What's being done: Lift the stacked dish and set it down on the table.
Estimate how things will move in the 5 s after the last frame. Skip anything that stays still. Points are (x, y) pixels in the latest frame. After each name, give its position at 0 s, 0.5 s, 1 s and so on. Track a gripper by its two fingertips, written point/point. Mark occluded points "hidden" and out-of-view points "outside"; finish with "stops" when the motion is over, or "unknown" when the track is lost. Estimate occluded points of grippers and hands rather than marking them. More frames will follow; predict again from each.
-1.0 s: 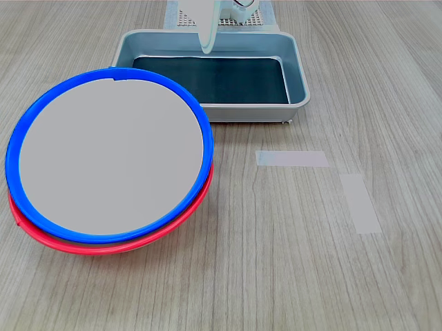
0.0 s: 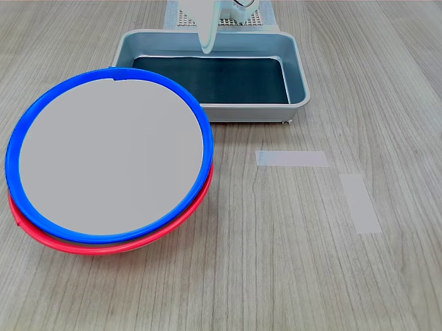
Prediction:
blue-rimmed white dish: (110, 156) (110, 156) (110, 156) (110, 156) (109, 157) (111, 144) (249, 132) (322, 146) (330, 178) (325, 179) (325, 178)
white robot gripper: (205, 48)/(207, 52) (205, 48)/(207, 52) (189, 30)/(190, 36) (138, 62)/(147, 61) (126, 89)/(137, 84) (128, 84)/(138, 79) (225, 66)/(220, 64) (279, 84)/(267, 81) (289, 127)/(277, 119) (280, 124)/(267, 114) (224, 49)/(225, 50)

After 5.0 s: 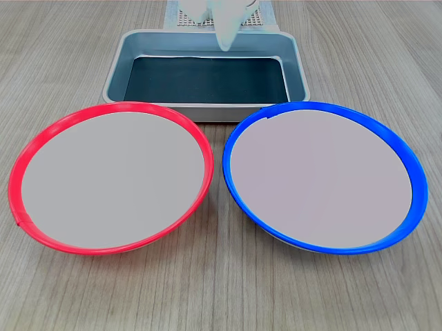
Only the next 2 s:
white robot gripper: (224, 49)/(225, 50) (204, 30)/(204, 34) (209, 45)/(211, 51) stops

